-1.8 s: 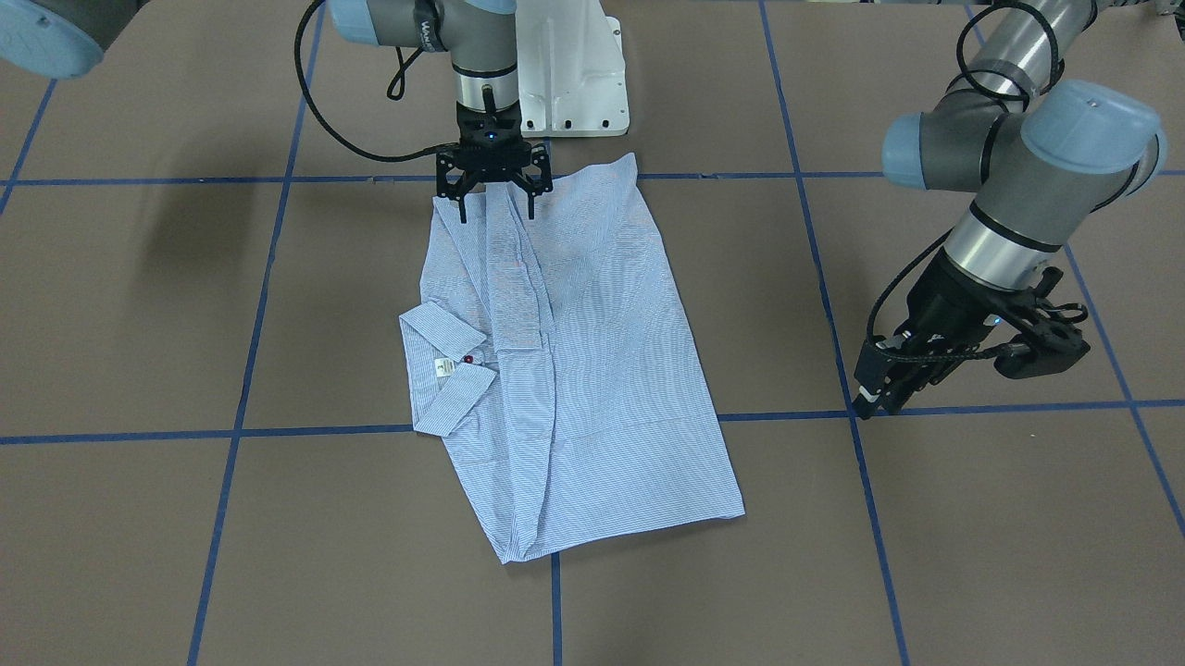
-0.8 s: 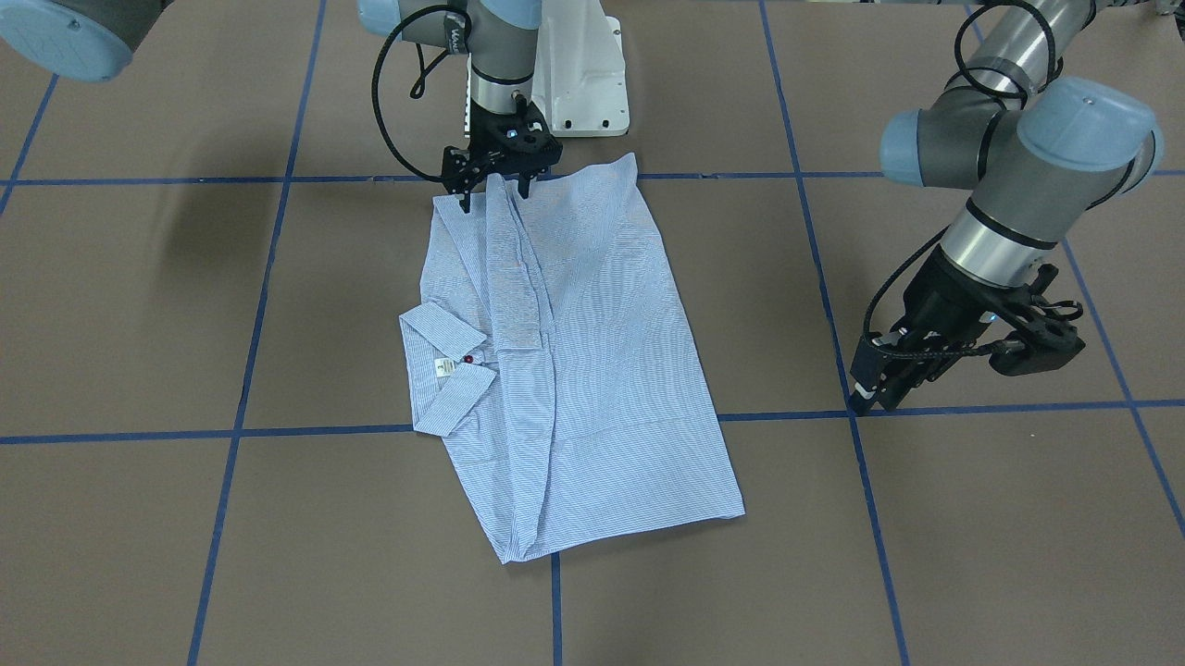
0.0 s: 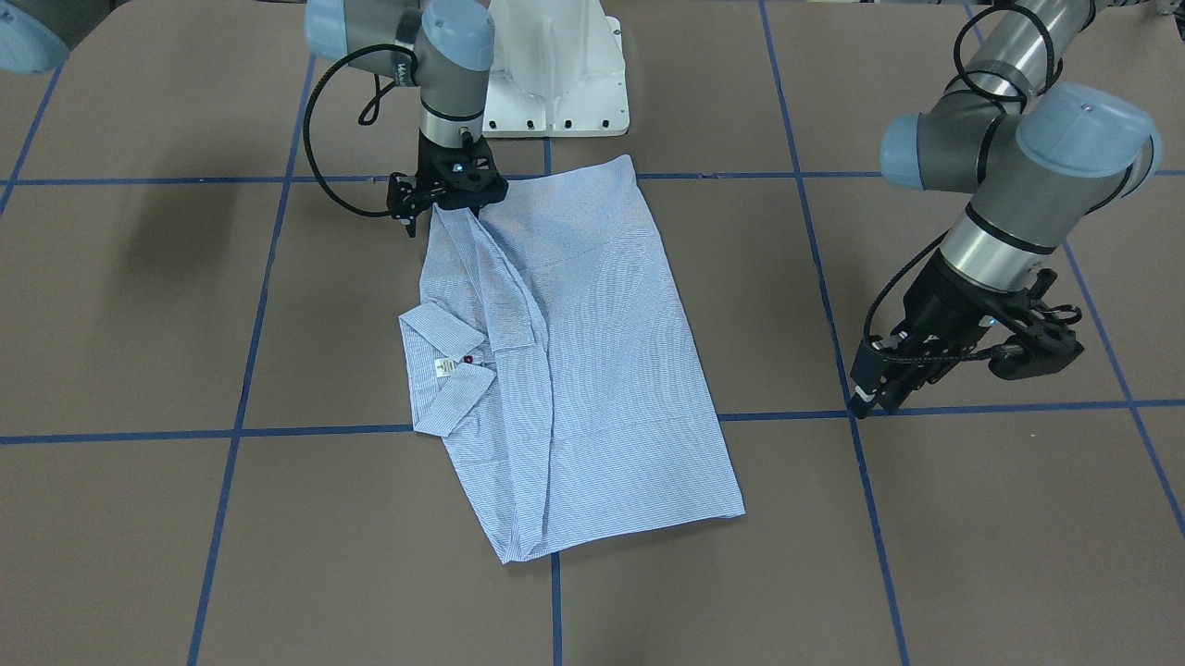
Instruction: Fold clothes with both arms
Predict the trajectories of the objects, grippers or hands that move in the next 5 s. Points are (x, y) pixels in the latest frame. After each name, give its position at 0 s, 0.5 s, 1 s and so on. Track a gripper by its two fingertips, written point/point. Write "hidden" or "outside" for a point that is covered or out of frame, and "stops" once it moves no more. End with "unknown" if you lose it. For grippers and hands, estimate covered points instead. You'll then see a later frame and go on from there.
robot's right gripper: (471, 223)/(415, 234) (426, 229)/(366, 238) (421, 228)/(359, 234) (464, 258)/(398, 265) (491, 323)/(427, 330) (416, 377)/(346, 387) (424, 379)/(351, 388) (466, 311)/(401, 300) (470, 254)/(429, 230) (458, 233)/(429, 208) (450, 226)/(422, 202)

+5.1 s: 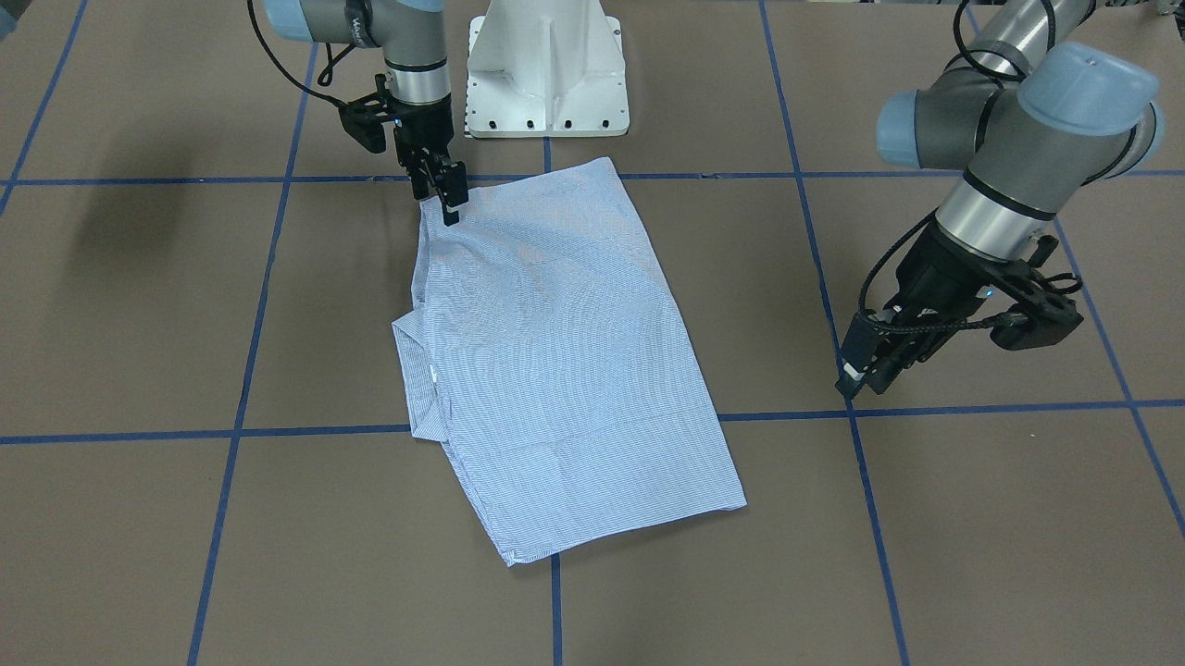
robot's right gripper: (451, 224)/(423, 201) (449, 223)/(424, 202) (433, 217)/(431, 216) (434, 212)/(434, 211) (442, 196)/(441, 195) (432, 203)/(431, 202) (426, 220)/(419, 213) (439, 216)/(411, 193) stops

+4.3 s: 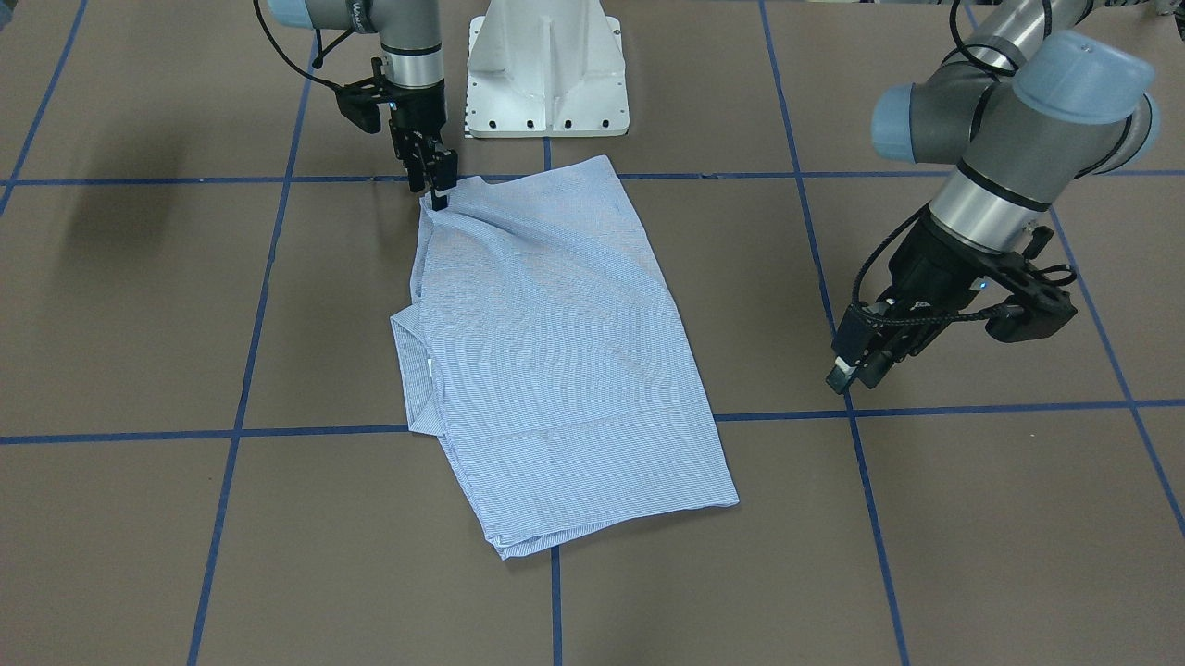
light blue striped shirt: (559, 363) (559, 363) (559, 363) (559, 363) (559, 363) (553, 352) (543, 332) (533, 315) stops
robot's left gripper: (864, 384)/(835, 389) (863, 384)/(835, 389) (863, 383)/(834, 387) (862, 380)/(833, 384) (862, 376)/(833, 380) (821, 344)/(793, 348) (697, 231)/(673, 235) (646, 163)/(624, 168) (638, 152)/(616, 157) (630, 147)/(607, 153) (624, 144)/(601, 149)
robot's right gripper: (440, 210)/(419, 193) (441, 211)/(421, 194) (441, 212)/(421, 195) (439, 211)/(422, 198) (432, 205)/(432, 204) (429, 197)/(428, 196) (431, 162)/(431, 161) (437, 152)/(436, 152) (444, 163)/(443, 163) stops

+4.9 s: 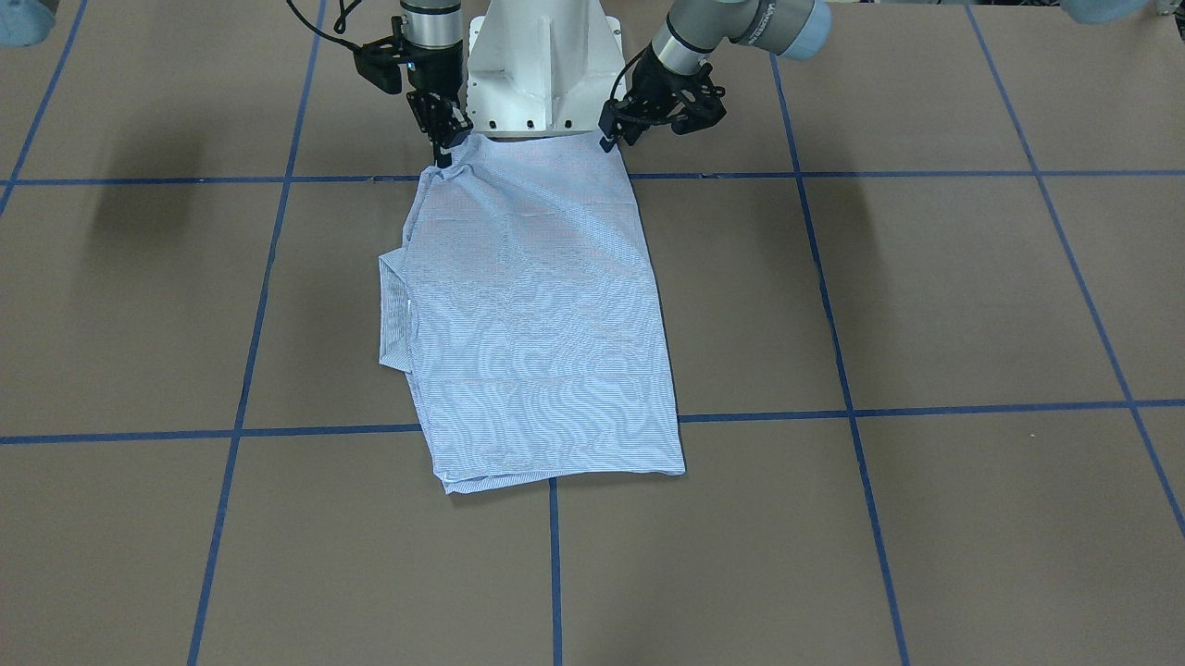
light blue striped shirt: (533, 316) (533, 316) (533, 316) (533, 313) (532, 307) (531, 301) (528, 290) (525, 279) (523, 276) (527, 301) (530, 326)
robot's left gripper: (625, 144)/(603, 150) (620, 144)/(599, 149) (616, 147)/(601, 151) (603, 143)/(603, 143) (609, 119)/(608, 119) (628, 123)/(627, 123) (627, 80)/(627, 80) (632, 75)/(631, 75) (644, 166)/(644, 166) (639, 223)/(639, 224) (649, 287)/(648, 287)
robot's right gripper: (444, 168)/(443, 167) (444, 168)/(443, 167) (444, 168)/(443, 167) (444, 167)/(443, 167) (436, 153)/(435, 153) (408, 141)/(407, 140) (408, 93)/(407, 92) (391, 79)/(391, 78) (403, 182)/(403, 181) (406, 249)/(406, 248) (414, 290)/(413, 289)

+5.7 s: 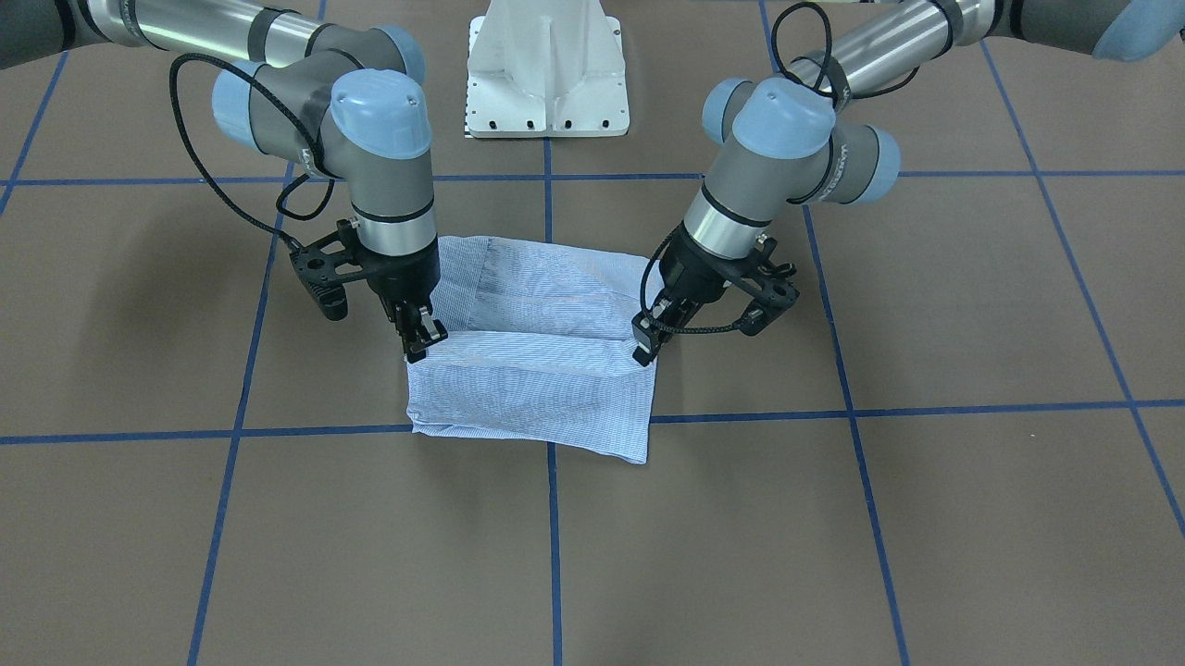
robot's left gripper: (641, 362)/(641, 362) (639, 410)/(639, 410) (668, 440)/(653, 452) (714, 465)/(691, 481) (745, 437)/(744, 438) (877, 386)/(867, 386) (1069, 346)/(1033, 338) outside/(1124, 295) outside/(1183, 272) outside outside
robot's right gripper: (416, 359)/(415, 358) (415, 388)/(410, 380) (421, 418)/(395, 386) (408, 431)/(366, 385) (342, 423)/(289, 386) (214, 408)/(145, 387) (49, 404)/outside outside outside outside outside

